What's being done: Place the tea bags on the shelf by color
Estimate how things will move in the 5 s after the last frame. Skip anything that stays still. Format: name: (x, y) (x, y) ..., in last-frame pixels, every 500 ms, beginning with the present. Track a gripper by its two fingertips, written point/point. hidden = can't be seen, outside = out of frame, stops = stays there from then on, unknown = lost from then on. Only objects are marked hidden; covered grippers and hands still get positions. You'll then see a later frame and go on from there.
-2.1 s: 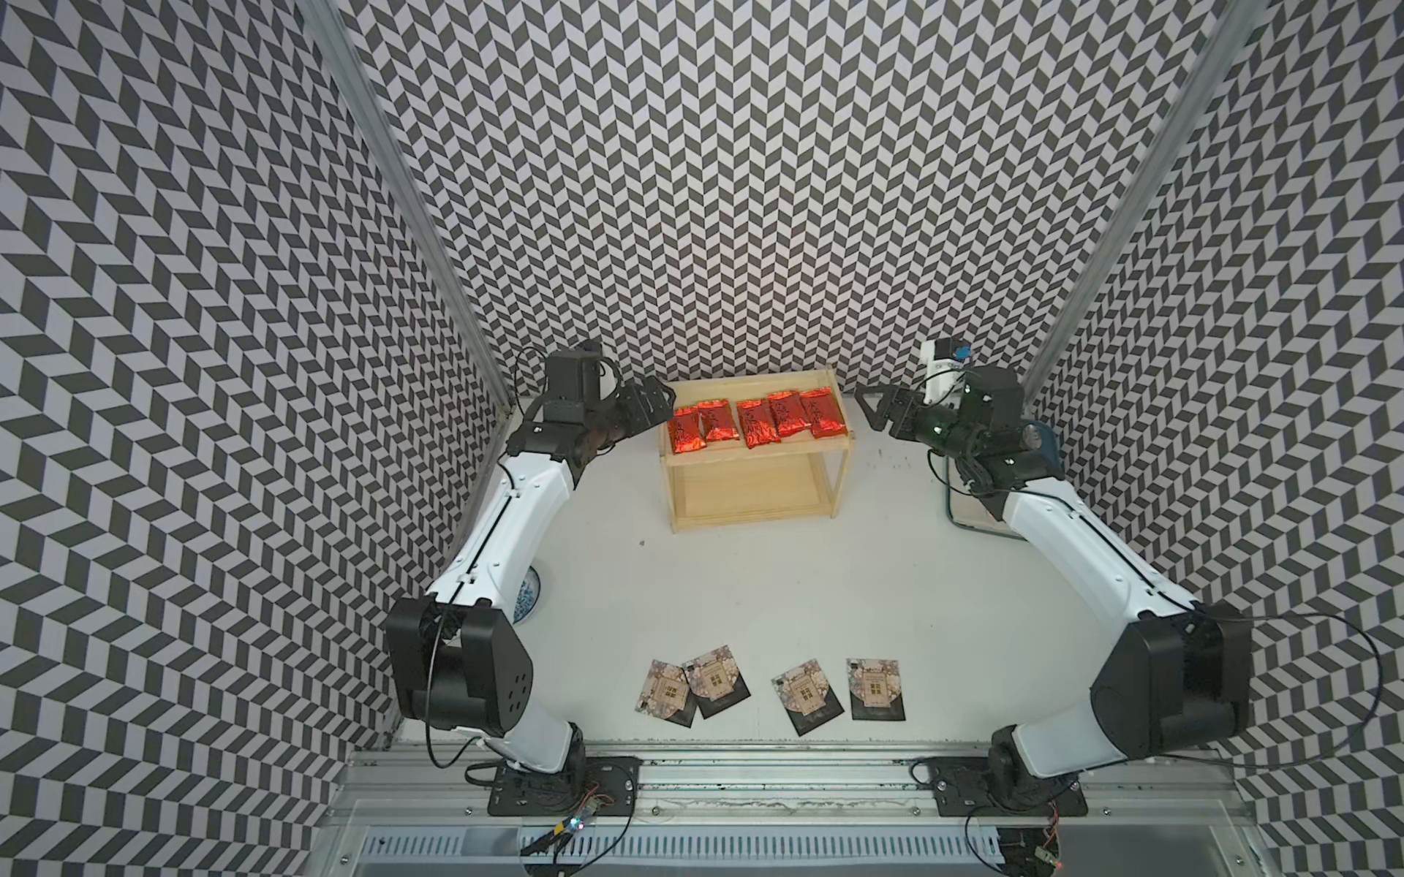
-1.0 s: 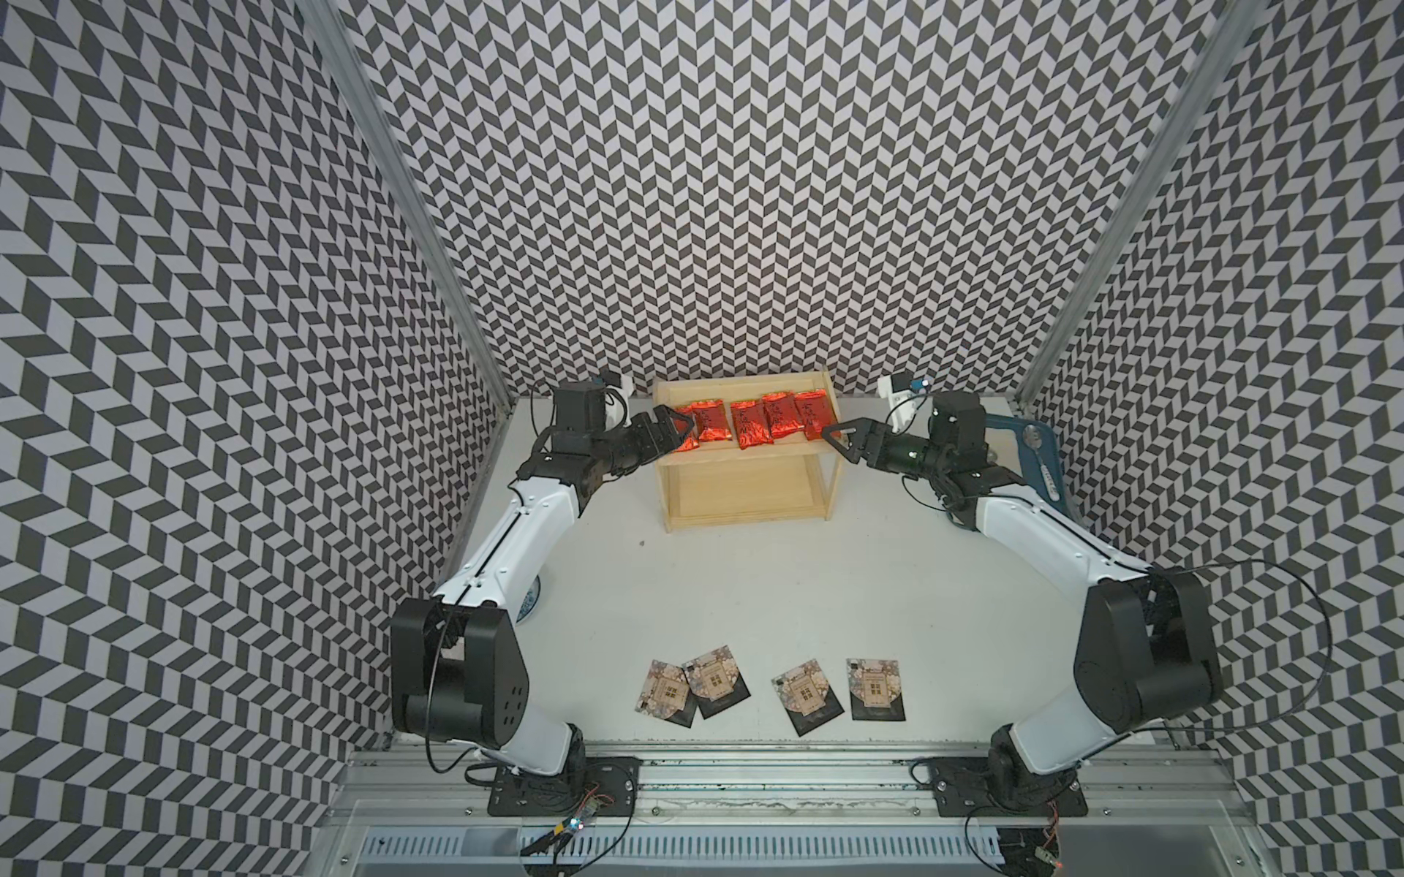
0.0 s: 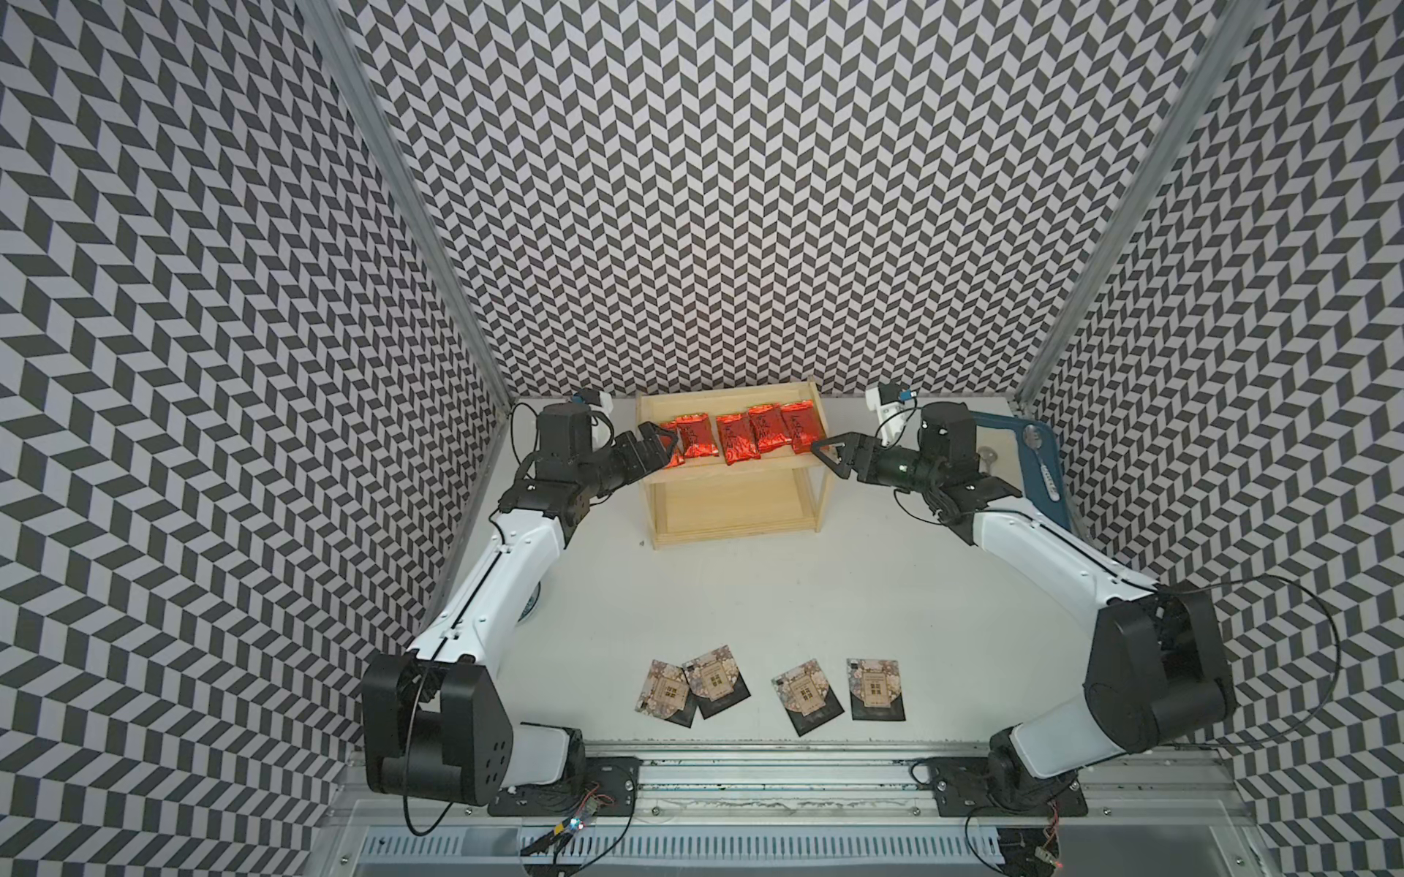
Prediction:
beige and black tea bag: (715, 682) (715, 682) (715, 682) (715, 682) (716, 679) (721, 659) (725, 640) stops
left gripper: (676, 438)/(671, 449) (650, 444)/(653, 468) (645, 522)/(646, 547) (671, 567)/(665, 590) (682, 590)/(674, 609) (700, 591)/(690, 608) (718, 592)/(707, 608) (722, 594)/(711, 609) (726, 594)/(715, 610) (728, 599)/(717, 612) (726, 608)/(715, 621)
right gripper: (812, 445)/(820, 456) (843, 474)/(861, 502) (802, 599)/(792, 625) (756, 668)/(750, 689) (736, 680)/(744, 704) (746, 636)/(743, 656) (755, 592)/(742, 608) (783, 585)/(770, 597) (757, 634)/(762, 649) (749, 656)/(758, 667) (752, 649)/(761, 660)

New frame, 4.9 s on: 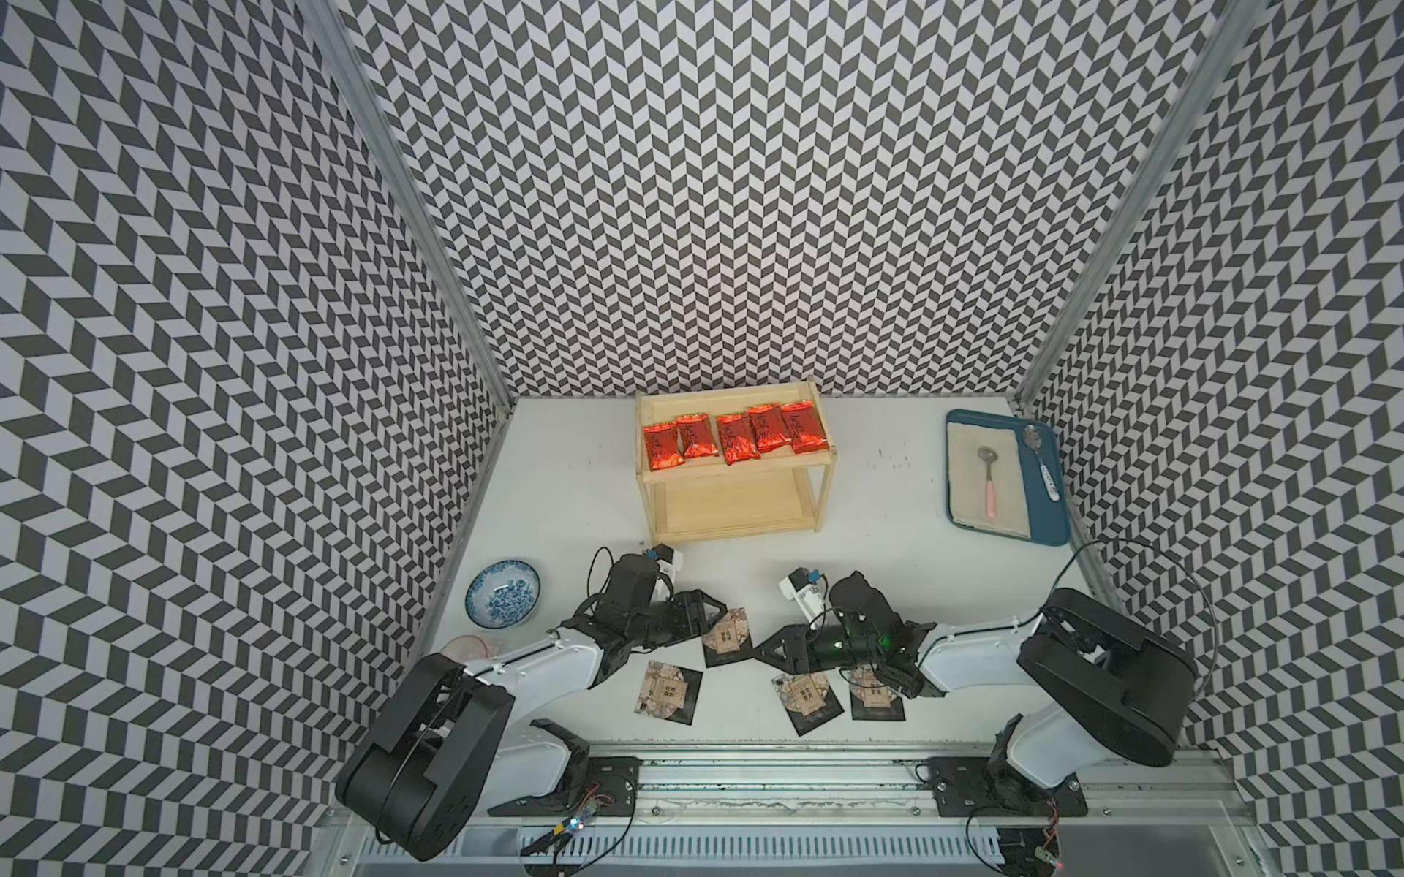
beige and black tea bag: (726, 636) (726, 636) (728, 628) (730, 619) (723, 579) (708, 539) (696, 523) (688, 517) stops
left gripper: (726, 607)/(715, 620) (724, 612)/(715, 625) (721, 607)/(712, 621) (718, 603)/(710, 618) (686, 559)/(678, 578) (655, 531)/(649, 553) stops
right gripper: (752, 649)/(761, 660) (750, 651)/(759, 662) (748, 639)/(754, 648) (745, 627)/(750, 635) (735, 588)/(739, 595) (718, 552)/(722, 559) (705, 538)/(709, 544) (698, 529)/(702, 536) (698, 523)/(704, 533) stops

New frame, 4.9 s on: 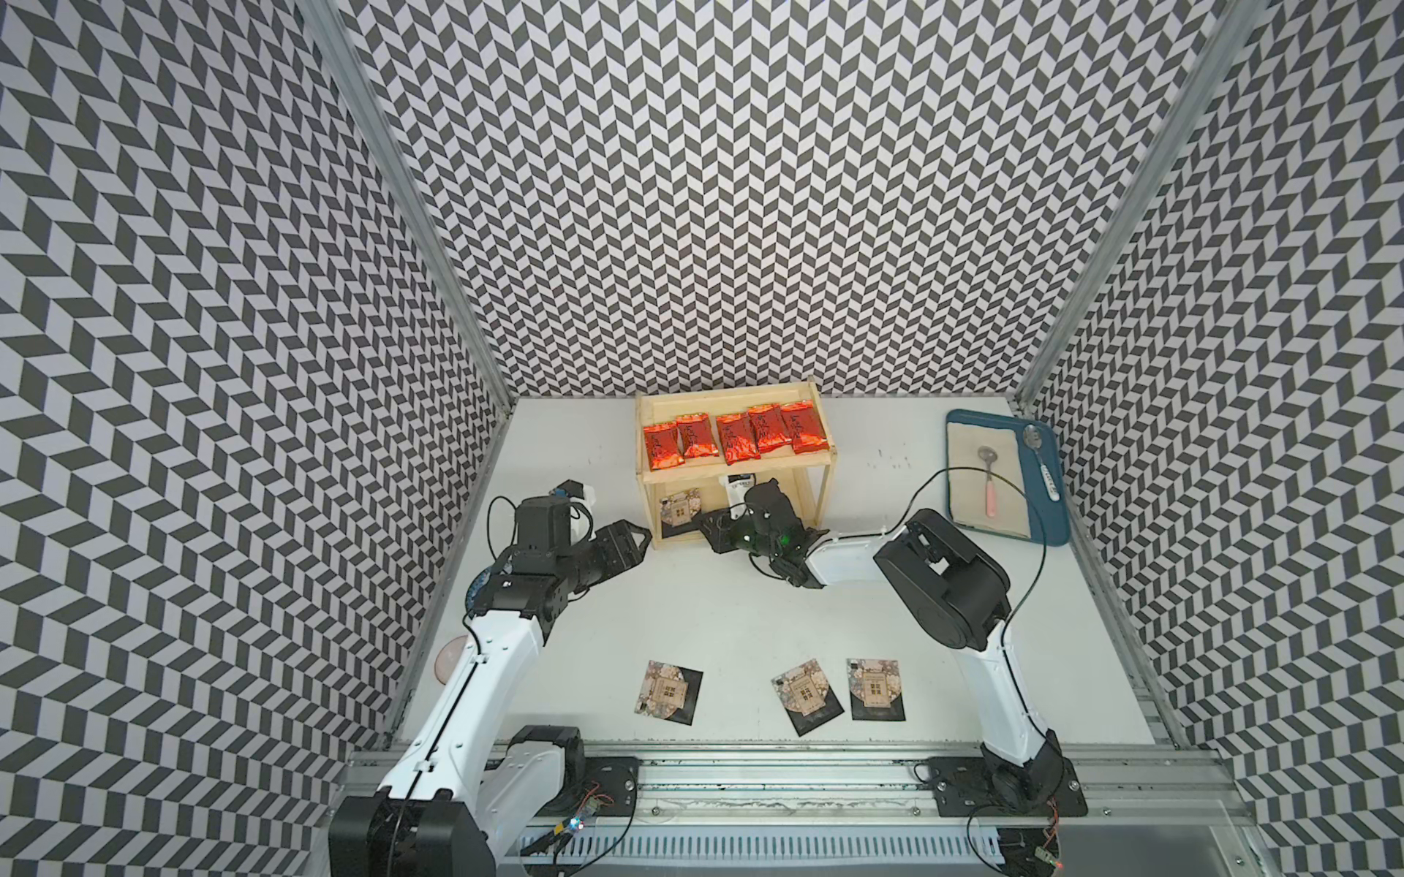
beige and black tea bag: (669, 693) (669, 693) (669, 693) (669, 693) (669, 693) (669, 692) (689, 670) (706, 650) stops
left gripper: (649, 531)/(643, 553) (649, 531)/(643, 553) (646, 530)/(640, 553) (642, 529)/(637, 553) (638, 528)/(634, 553) (636, 528)/(632, 553) (636, 530)/(632, 554) (666, 556)/(658, 578) (693, 589)/(682, 609) (702, 616)/(691, 633) (709, 624)/(698, 641)
right gripper: (695, 517)/(702, 528) (693, 520)/(700, 531) (689, 572)/(692, 584) (684, 623)/(684, 637) (680, 675)/(676, 691) (673, 692)/(671, 706) (696, 675)/(696, 688) (709, 630)/(714, 646) (718, 615)/(726, 631) (733, 628)/(743, 642) (738, 635)/(749, 648)

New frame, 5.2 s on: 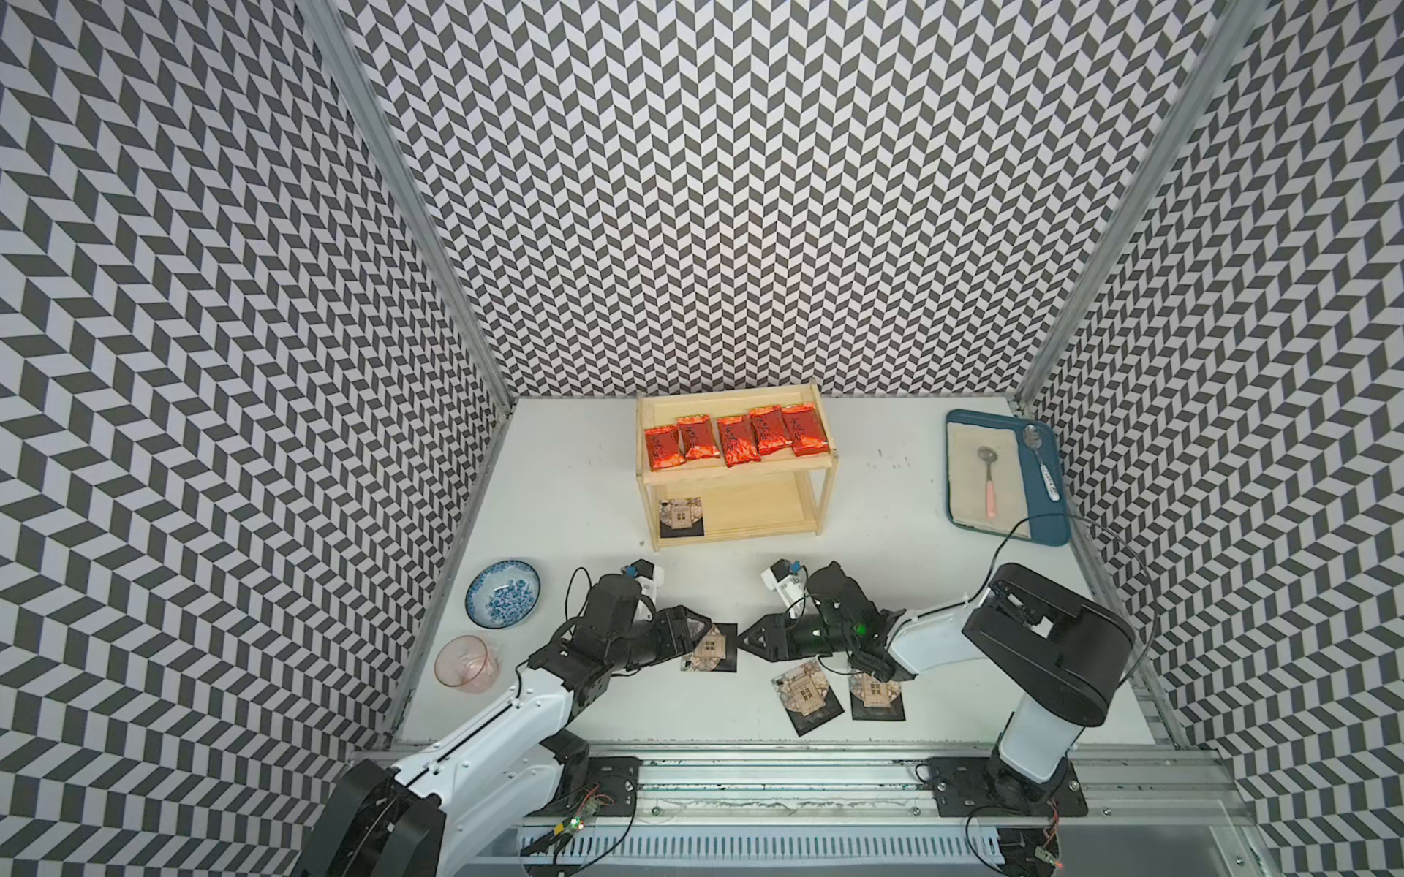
beige and black tea bag: (709, 647) (711, 645) (709, 642) (720, 622) (732, 602) (733, 590) (729, 584) (732, 566) (736, 555) (739, 544) (739, 532)
left gripper: (711, 623)/(700, 640) (713, 634)/(704, 647) (713, 634)/(706, 645) (714, 609)/(708, 618) (715, 584)/(710, 592) (715, 572)/(711, 579) (715, 572)/(711, 579) (712, 552)/(706, 561) (703, 538)/(694, 554) (694, 525)/(683, 548) (679, 519)/(668, 546)
right gripper: (737, 636)/(748, 649) (737, 636)/(748, 649) (733, 634)/(739, 647) (746, 615)/(751, 629) (760, 597)/(763, 612) (764, 588)/(766, 602) (760, 588)/(762, 599) (764, 588)/(765, 599) (764, 573)/(765, 583) (765, 557)/(764, 567) (758, 543)/(754, 552)

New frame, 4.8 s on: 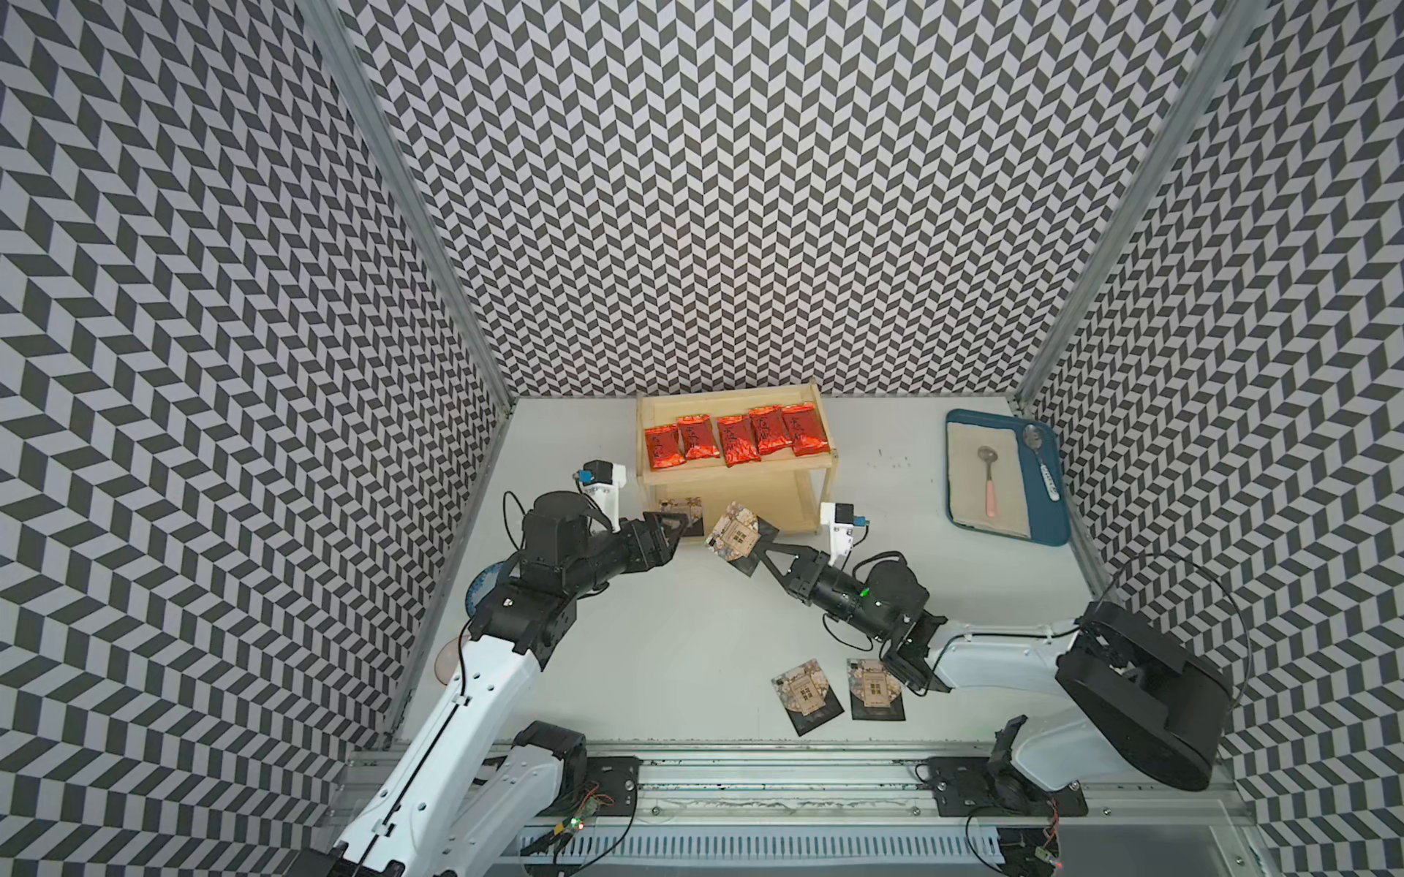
beige and black tea bag: (741, 537) (735, 525) (727, 502) (725, 505) stops
left gripper: (689, 517)/(676, 544) (664, 522)/(657, 550) (667, 522)/(660, 550) (670, 523)/(663, 552) (671, 524)/(665, 553) (671, 524)/(665, 553) (671, 524)/(665, 553) (670, 524)/(663, 553) (690, 542)/(681, 571) (723, 579)/(711, 604) (740, 601)/(727, 622)
right gripper: (766, 548)/(763, 557) (747, 536)/(739, 545) (738, 506)/(729, 513) (736, 507)/(726, 514) (733, 510)/(722, 516) (726, 510)/(715, 517) (719, 513)/(708, 521) (721, 519)/(710, 529) (750, 574)/(750, 591) (793, 649)/(796, 667) (816, 688)/(812, 703)

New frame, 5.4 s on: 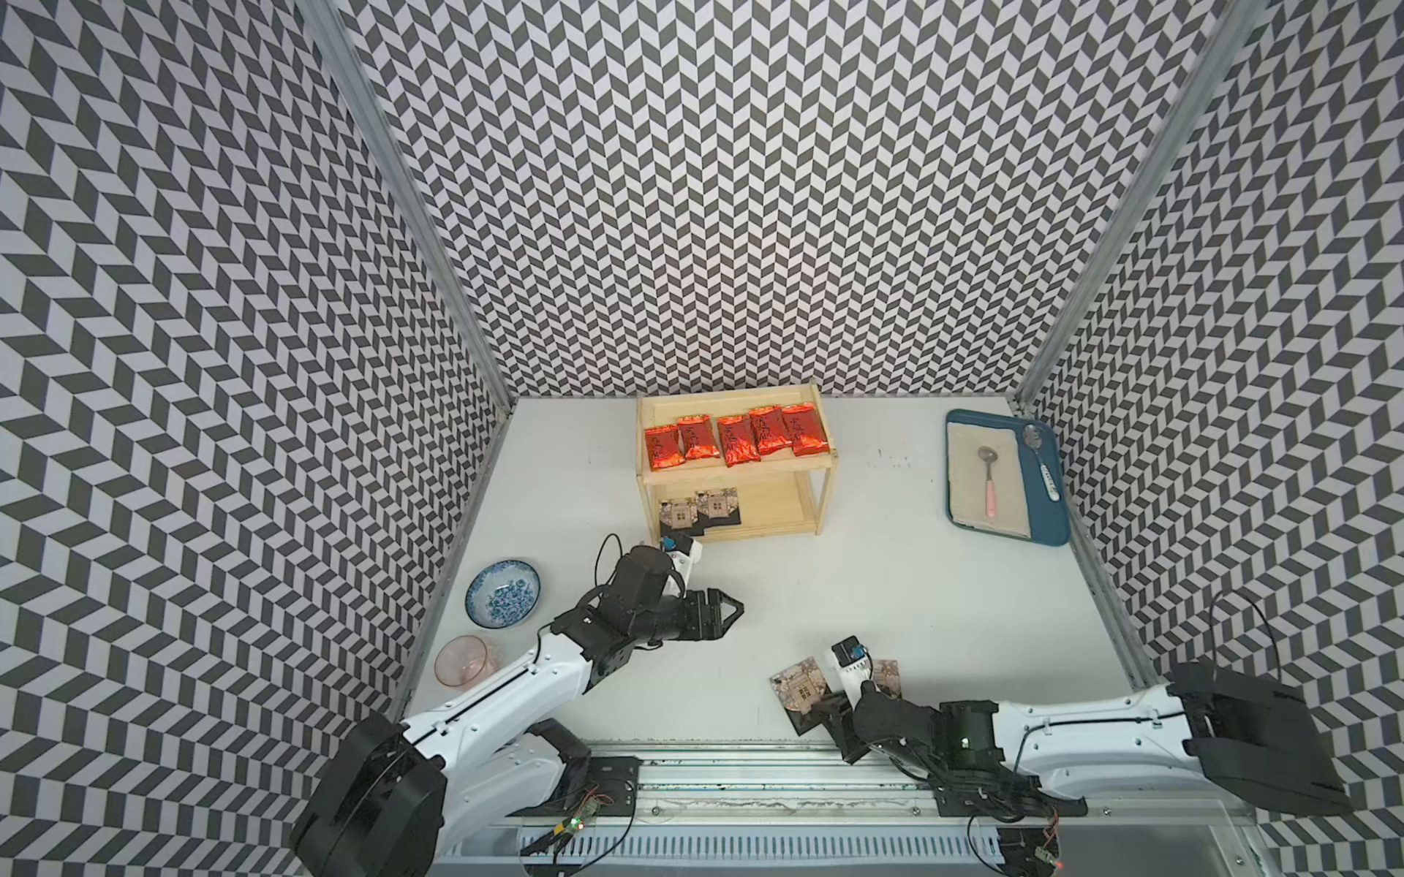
beige and black tea bag: (803, 695) (786, 689) (783, 691) (781, 689) (762, 683) (741, 677) (741, 677) (741, 677) (741, 676) (741, 673) (759, 638)
left gripper: (744, 605)/(731, 625) (748, 623)/(733, 639) (745, 639)/(730, 652) (738, 634)/(725, 648) (737, 628)/(725, 643) (738, 627)/(726, 642) (743, 645)/(732, 659) (748, 667)/(739, 678) (747, 666)/(739, 677) (746, 660)/(737, 671) (726, 599)/(715, 614)
right gripper: (818, 702)/(812, 715) (802, 685)/(798, 696) (800, 685)/(795, 698) (797, 698)/(790, 710) (781, 690)/(775, 701) (768, 653)/(771, 667) (769, 643)/(777, 658) (764, 651)/(773, 664) (762, 653)/(770, 665) (759, 655)/(766, 666) (785, 625)/(788, 634)

